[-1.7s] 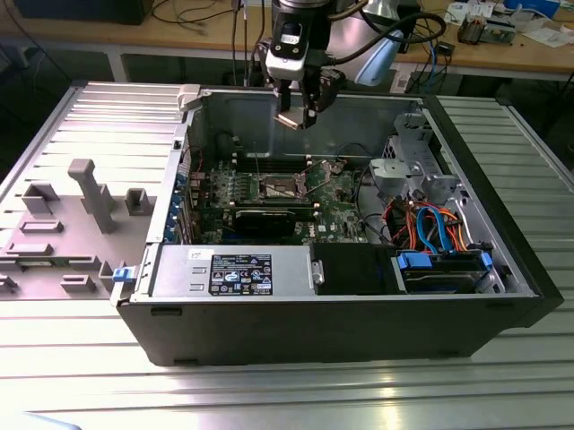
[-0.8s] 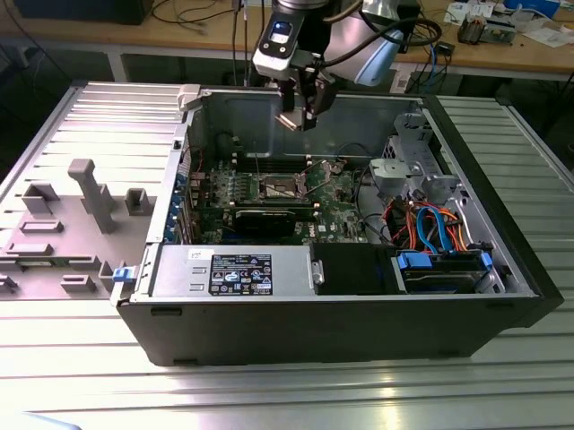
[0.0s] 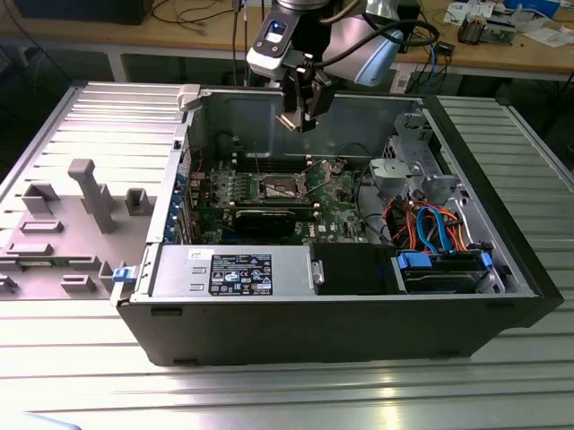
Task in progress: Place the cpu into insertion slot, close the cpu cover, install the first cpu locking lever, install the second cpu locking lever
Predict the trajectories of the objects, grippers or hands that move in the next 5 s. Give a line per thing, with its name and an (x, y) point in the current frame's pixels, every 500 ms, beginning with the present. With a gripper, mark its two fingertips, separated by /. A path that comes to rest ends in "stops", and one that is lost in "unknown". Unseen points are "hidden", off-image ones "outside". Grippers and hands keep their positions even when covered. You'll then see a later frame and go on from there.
gripper: (306, 128)/(291, 113) (306, 128)/(291, 113) (306, 129)/(292, 113) (305, 131)/(294, 114) (304, 132)/(296, 115) (303, 133)/(298, 116) (302, 134)/(299, 117) (301, 136)/(300, 119) stops

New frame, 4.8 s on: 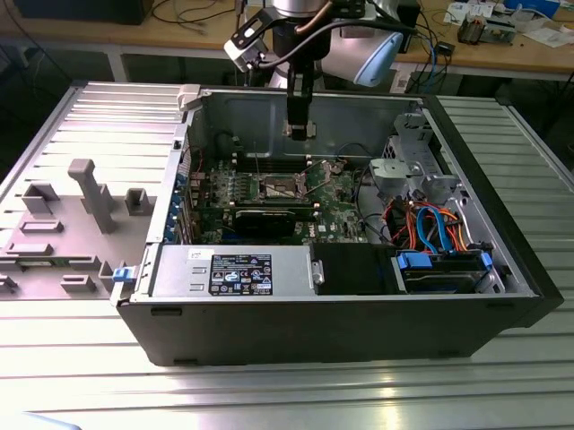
silver square CPU chip: (300, 129) (299, 131) (299, 133) (299, 136) (298, 138) (298, 140) (298, 141) (297, 143) (296, 146) (295, 148) (294, 150)
gripper: (299, 138)/(302, 121) (299, 140)/(301, 123) (299, 143)/(301, 126) (299, 144)/(301, 128) (298, 147)/(301, 130) (298, 148)/(300, 131) (298, 150)/(300, 133) (298, 152)/(300, 135) (297, 154)/(300, 137) (293, 159)/(296, 142) (289, 162)/(292, 145)

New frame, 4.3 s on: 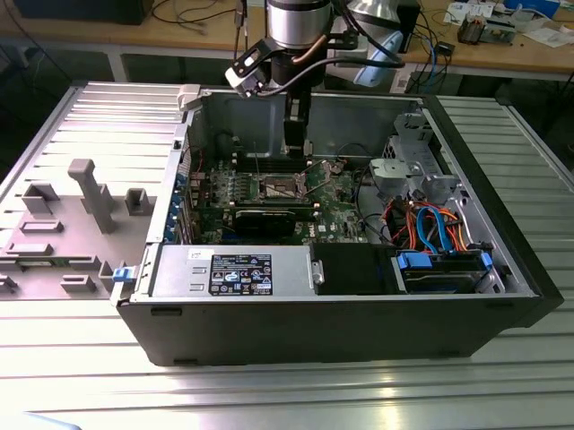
silver square CPU chip: (296, 147) (295, 149) (293, 151) (292, 153) (290, 155) (289, 157) (288, 160) (286, 163) (285, 166) (284, 170) (283, 174)
gripper: (296, 157)/(299, 140) (290, 161)/(293, 144) (289, 162)/(291, 145) (289, 162)/(292, 145) (291, 164)/(293, 146) (289, 167)/(291, 150) (288, 168)/(289, 151) (287, 171)/(288, 154) (285, 175)/(285, 158) (285, 179)/(285, 162) (284, 184)/(284, 167)

